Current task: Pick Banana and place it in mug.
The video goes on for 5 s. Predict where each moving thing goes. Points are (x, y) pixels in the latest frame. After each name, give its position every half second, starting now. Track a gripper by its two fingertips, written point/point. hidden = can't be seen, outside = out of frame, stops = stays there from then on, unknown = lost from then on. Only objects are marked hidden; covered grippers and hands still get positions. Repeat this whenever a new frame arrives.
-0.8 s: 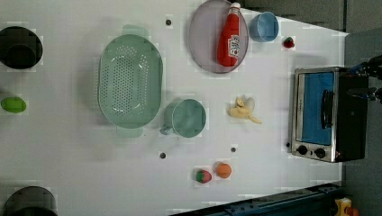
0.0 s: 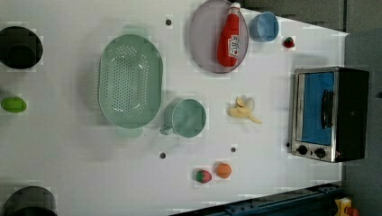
peeled toy banana: (244, 110) (244, 110) (244, 110) (244, 110) (248, 112) (253, 114) (285, 116) (322, 109) (273, 118) (221, 128) (193, 131)
black robot gripper: outside outside outside (242, 108)/(254, 126) (247, 110)/(256, 125) (251, 112)/(259, 123) (285, 113)/(292, 124) (323, 106)/(330, 120) (273, 116)/(280, 128) (221, 126)/(227, 138) (192, 129)/(198, 141)

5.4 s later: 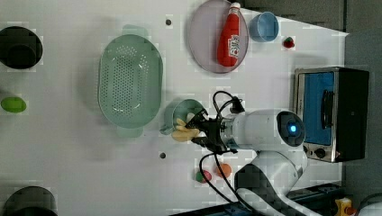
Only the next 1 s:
black robot gripper: (185, 126)/(191, 140) (185, 115)/(198, 139) (227, 104)/(241, 132)

